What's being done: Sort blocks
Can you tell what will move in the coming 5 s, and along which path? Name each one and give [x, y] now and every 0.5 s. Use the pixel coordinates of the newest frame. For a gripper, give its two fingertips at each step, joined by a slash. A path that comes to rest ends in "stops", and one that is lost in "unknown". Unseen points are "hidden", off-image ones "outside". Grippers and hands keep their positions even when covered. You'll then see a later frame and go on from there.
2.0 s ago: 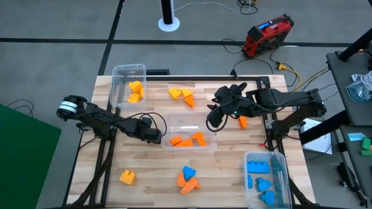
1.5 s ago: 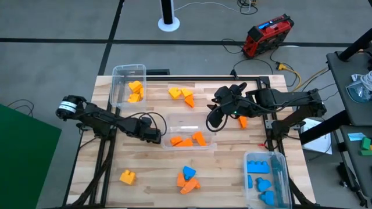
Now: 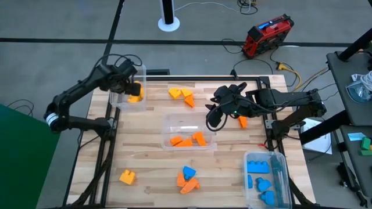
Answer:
small yellow block: [130, 99] [128, 101] [127, 104] [126, 106] hidden hidden hidden hidden hidden hidden hidden
long orange block: [242, 119] [242, 119] [242, 119] [242, 119] [242, 119] [242, 119] [242, 119] [242, 119] [241, 119] [239, 119] [229, 108]
left gripper: [126, 93]/[133, 96] [122, 87]/[133, 92] [127, 88]/[133, 97] [134, 93]/[132, 106] [135, 98]/[131, 111] [130, 97]/[126, 111] [118, 96]/[115, 110] [116, 96]/[113, 109] [118, 96]/[115, 110] [120, 97]/[117, 110] [122, 97]/[118, 110]
right gripper: [206, 106]/[210, 99] [206, 106]/[210, 99] [206, 105]/[210, 100] [208, 104]/[211, 98] [219, 99]/[221, 91] [233, 103]/[234, 92] [240, 114]/[242, 102] [238, 119]/[245, 113] [237, 119]/[246, 116] [235, 119]/[244, 116] [226, 110]/[234, 106]

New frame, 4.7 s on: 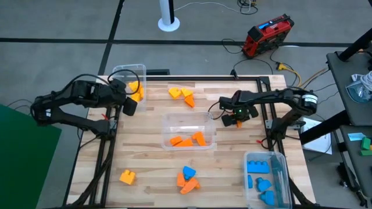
long orange block: [238, 118] [223, 101] [190, 114] [184, 129] stops
left gripper: [121, 97]/[118, 110] [122, 97]/[119, 110] [123, 98]/[119, 112] [131, 109]/[126, 121] [147, 121]/[140, 133] [153, 119]/[146, 132] [154, 116]/[148, 129] [154, 115]/[148, 127] [151, 111]/[145, 123] [138, 110]/[131, 122] [127, 127]/[116, 137]
right gripper: [234, 118]/[244, 116] [221, 105]/[227, 99] [193, 116]/[197, 107] [191, 122]/[194, 112] [194, 117]/[196, 105] [194, 117]/[196, 105] [194, 117]/[196, 105] [194, 117]/[196, 105] [195, 115]/[196, 103] [199, 108]/[200, 96] [204, 104]/[205, 92]

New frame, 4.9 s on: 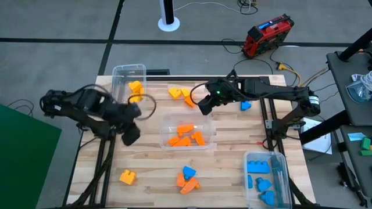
left gripper: [127, 120]/[118, 131] [124, 159]/[110, 164] [127, 173]/[113, 178] [129, 172]/[116, 180] [131, 172]/[120, 182] [133, 173]/[123, 183] stops
right gripper: [204, 103]/[205, 92] [205, 105]/[206, 93] [203, 111]/[205, 99] [203, 114]/[205, 103] stops

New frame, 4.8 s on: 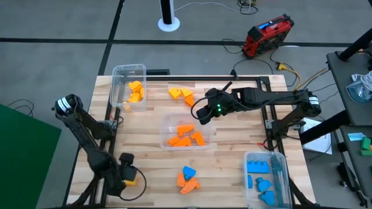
large yellow block: [130, 178] [131, 178] [131, 177] [131, 176] [134, 162] [139, 121] [134, 92] [130, 86] [133, 90] [140, 103] [141, 104]
left gripper: [134, 173]/[124, 183] [134, 173]/[125, 183] [134, 172]/[126, 182] [133, 172]/[126, 182] [135, 157]/[129, 167] [139, 116]/[135, 127] [130, 88]/[135, 97] [125, 82]/[134, 90] [128, 85]/[137, 93] [122, 82]/[134, 91] [128, 88]/[132, 99]
right gripper: [203, 114]/[205, 102] [203, 114]/[205, 102] [203, 114]/[205, 103] [203, 114]/[205, 103] [204, 115]/[206, 103] [204, 116]/[206, 105] [204, 115]/[205, 104] [203, 110]/[205, 98] [203, 109]/[205, 98] [205, 105]/[206, 93] [209, 104]/[211, 92]

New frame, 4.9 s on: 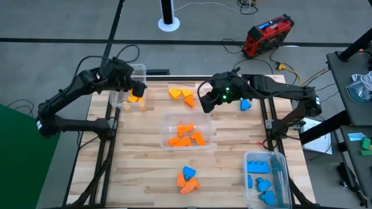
left gripper: [128, 82]/[133, 94] [131, 109]/[127, 121] [132, 141]/[121, 151] [135, 171]/[123, 179] [148, 182]/[136, 191] [166, 184]/[155, 194] [184, 183]/[174, 194] [186, 180]/[176, 191] [184, 179]/[175, 190] [183, 178]/[174, 189] [184, 176]/[175, 187]
right gripper: [208, 101]/[210, 89] [213, 116]/[216, 105] [216, 126]/[220, 115] [219, 134]/[223, 124] [224, 146]/[227, 136] [228, 149]/[231, 141] stops

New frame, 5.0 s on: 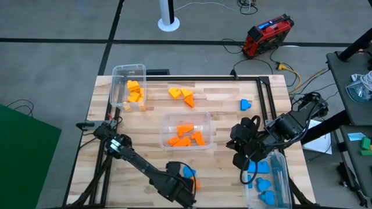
left gripper: [184, 176]/[175, 187] [186, 176]/[176, 186] [186, 176]/[176, 186] [185, 176]/[176, 186] [186, 176]/[177, 186] [186, 176]/[177, 186] [184, 176]/[177, 185] [184, 176]/[178, 184] [183, 177]/[177, 185] [183, 170]/[178, 178] [186, 150]/[182, 158]

